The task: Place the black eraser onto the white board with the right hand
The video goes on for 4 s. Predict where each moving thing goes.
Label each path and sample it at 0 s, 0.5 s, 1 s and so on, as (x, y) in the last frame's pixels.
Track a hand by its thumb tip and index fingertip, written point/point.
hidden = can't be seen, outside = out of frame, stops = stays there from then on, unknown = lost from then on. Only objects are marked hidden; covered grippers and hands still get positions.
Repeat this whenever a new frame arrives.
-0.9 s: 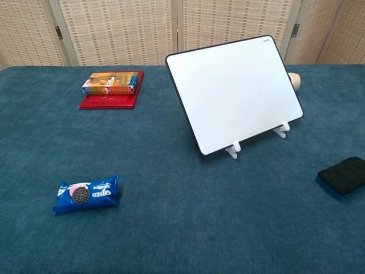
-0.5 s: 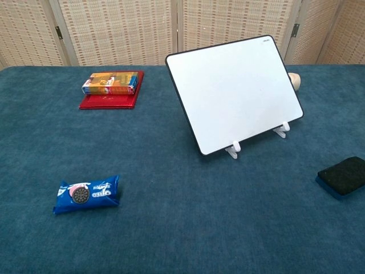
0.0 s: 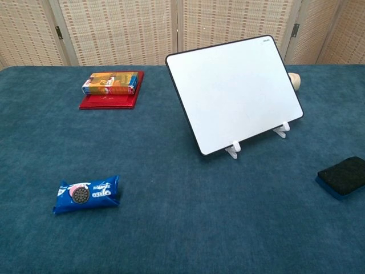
black eraser with blue base: (345, 178) (345, 178) (346, 179) (346, 172) (315, 131) (252, 83) (236, 72) (235, 77) (235, 77)
right robot hand: outside (364, 183)/(335, 147) (364, 186)/(341, 156) (361, 181)/(344, 157) (330, 141)/(316, 116) (263, 95)/(257, 69) (249, 85)/(240, 52) (269, 93)/(245, 30) (335, 115)/(302, 41)

